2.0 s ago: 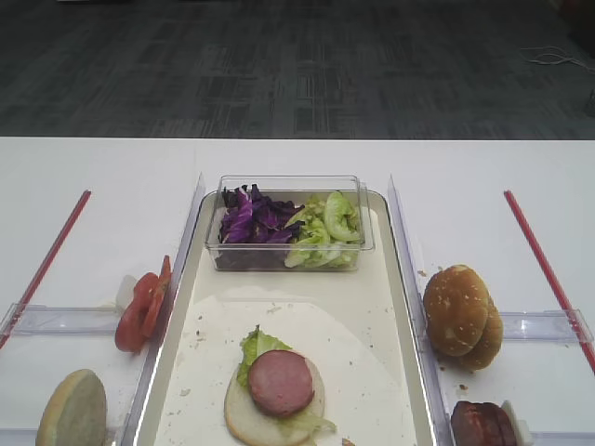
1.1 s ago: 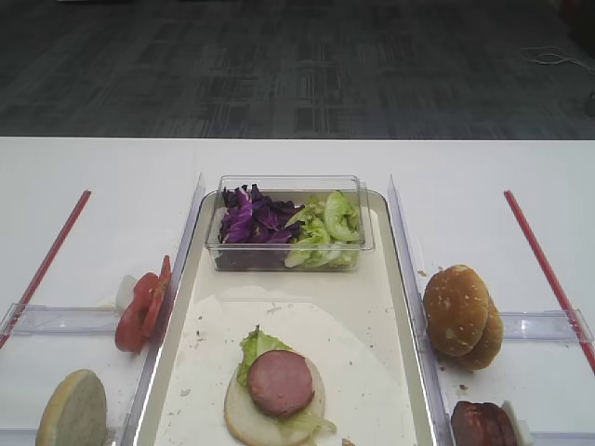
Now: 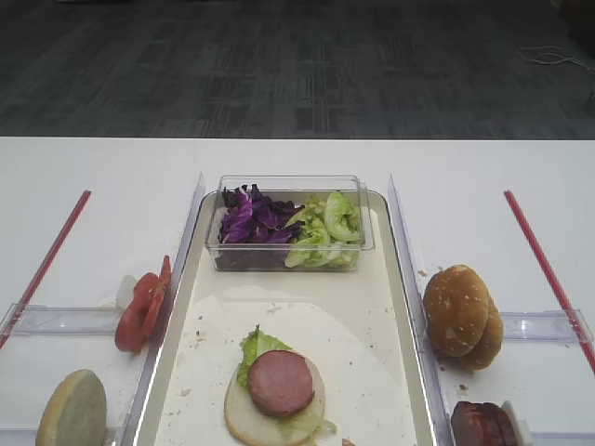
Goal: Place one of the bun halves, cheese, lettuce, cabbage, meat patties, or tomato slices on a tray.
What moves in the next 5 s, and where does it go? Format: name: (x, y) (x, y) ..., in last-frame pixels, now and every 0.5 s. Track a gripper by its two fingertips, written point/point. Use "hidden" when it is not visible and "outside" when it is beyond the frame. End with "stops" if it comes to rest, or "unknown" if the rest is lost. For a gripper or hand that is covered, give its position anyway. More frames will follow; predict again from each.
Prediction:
robot's left gripper: outside outside outside outside outside outside outside/(37, 207) (29, 187)/(70, 186) (53, 179)/(91, 179) (61, 176)/(98, 176) (98, 180)/(133, 176)

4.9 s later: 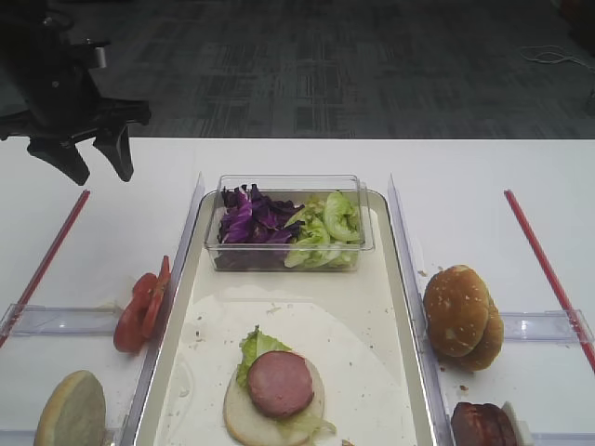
purple cabbage strip: (240, 216) (240, 216) (240, 216) (240, 216) (240, 217) (240, 218) (239, 221) (237, 221) (234, 215) (226, 206) (222, 188)
robot's left gripper: (90, 179)/(126, 175) (149, 186)/(184, 185) (207, 192)/(242, 192) (217, 188)/(252, 188) (225, 208)/(255, 208) (232, 212)/(255, 212) (234, 224)/(253, 224) (240, 224)/(245, 224) (238, 220)/(243, 220) (227, 213)/(232, 213) (222, 187)/(226, 187)

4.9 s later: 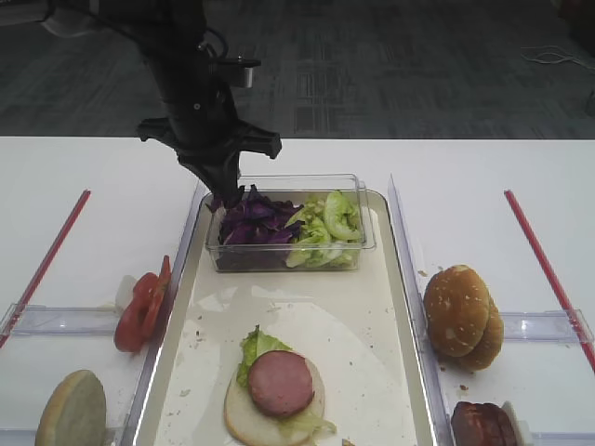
purple cabbage strip: (224, 190) (216, 182) (203, 183) (171, 241) (167, 298) (194, 325) (218, 328) (241, 342) (265, 356) (279, 372) (277, 381)
robot's left gripper: (226, 194)/(231, 195) (220, 176)/(224, 177) (205, 191)/(210, 192) (173, 241)/(178, 242) (170, 304)/(176, 305) (190, 323)/(196, 325) (226, 331)/(231, 334) (276, 346)/(280, 350) (283, 379)/(288, 384) (279, 387)/(284, 391) (276, 387)/(280, 391)

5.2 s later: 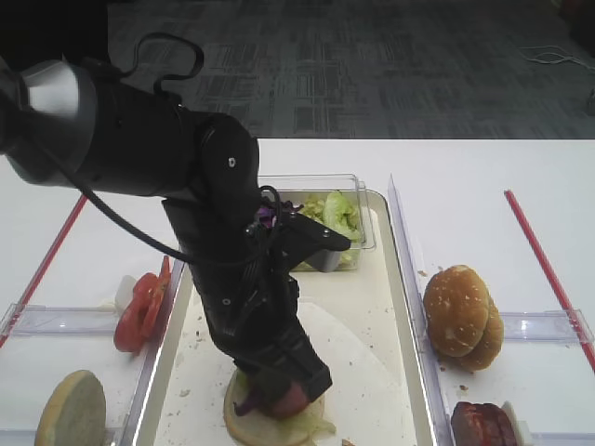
robot's left gripper: (273, 387)/(280, 393) (262, 383)/(288, 406) (271, 369)/(299, 391) (262, 305)/(291, 321) (255, 278)/(284, 293) (185, 238)/(213, 247) (79, 206)/(110, 208) (4, 201)/(37, 202) outside/(22, 198) outside outside

